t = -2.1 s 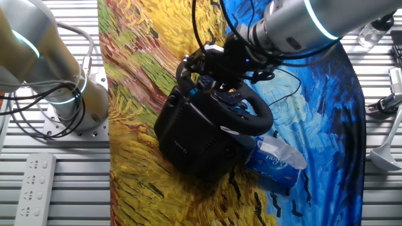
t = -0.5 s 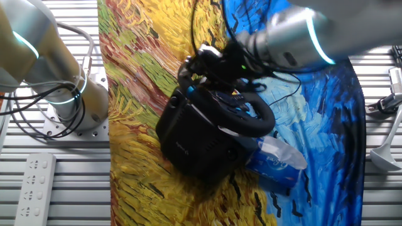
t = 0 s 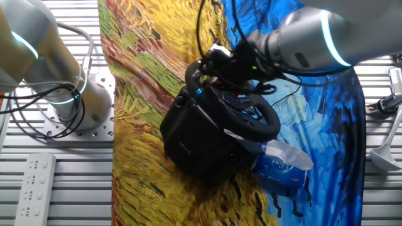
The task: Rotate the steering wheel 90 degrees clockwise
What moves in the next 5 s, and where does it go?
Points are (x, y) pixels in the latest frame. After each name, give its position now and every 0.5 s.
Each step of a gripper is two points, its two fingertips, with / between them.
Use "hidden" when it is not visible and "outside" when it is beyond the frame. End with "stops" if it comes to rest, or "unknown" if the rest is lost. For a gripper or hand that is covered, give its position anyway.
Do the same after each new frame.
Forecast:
gripper: (195, 76)/(202, 83) (188, 72)/(194, 78) (189, 67)/(200, 78) (187, 66)/(200, 76) (187, 73)/(201, 82) (188, 72)/(201, 82) (195, 75)/(203, 82) (205, 81)/(212, 85) (212, 79)/(219, 83) (212, 76)/(218, 80) (200, 69)/(210, 78)

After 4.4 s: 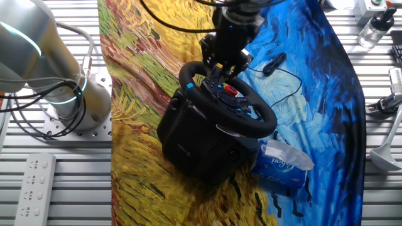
gripper: (212, 77)/(219, 81) (202, 69)/(212, 78) (185, 63)/(201, 78) (187, 64)/(204, 80) (188, 64)/(205, 80) (189, 65)/(200, 76) (189, 65)/(201, 75) (195, 70)/(206, 80) (198, 68)/(209, 80) (210, 84)/(222, 94) (213, 89)/(225, 98)

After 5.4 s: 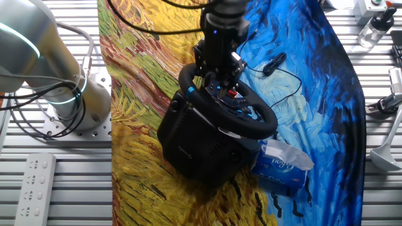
gripper: (209, 84)/(222, 92) (206, 82)/(218, 89) (209, 82)/(222, 89) (208, 82)/(220, 88) (211, 84)/(224, 90) (224, 90)/(237, 96) (229, 88)/(241, 95) (226, 86)/(237, 93) (226, 84)/(232, 87) (223, 82)/(233, 86) (224, 80)/(237, 86)

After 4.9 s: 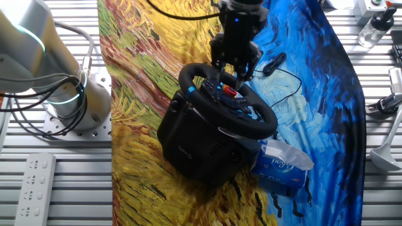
gripper: (222, 81)/(236, 87) (226, 82)/(233, 85) (226, 81)/(233, 84) (226, 78)/(233, 80) (226, 79)/(233, 81) (221, 79)/(235, 84) (221, 79)/(236, 84) (222, 79)/(236, 84) (221, 80)/(235, 84) (235, 91)/(249, 96) (256, 97)/(271, 101)

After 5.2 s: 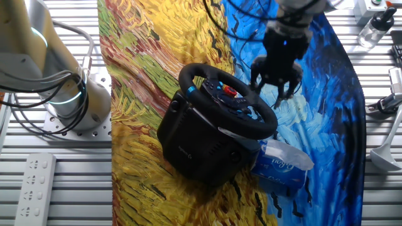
gripper: (259, 102)/(274, 107) (266, 112)/(281, 116) (266, 116)/(281, 119) (266, 119)/(281, 122) (266, 122)/(277, 124) (266, 122)/(276, 124) (266, 122)/(276, 124) (266, 122)/(276, 125) (266, 124)/(276, 127) stops

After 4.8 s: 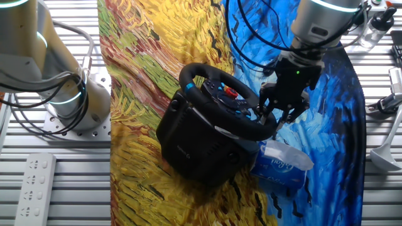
gripper: (265, 125)/(275, 128) (265, 125)/(274, 128) (264, 126)/(274, 129) (264, 127)/(273, 131) (263, 126)/(273, 130) (262, 128)/(272, 133) (262, 129)/(271, 135) (261, 131)/(270, 136) (261, 133)/(270, 139) stops

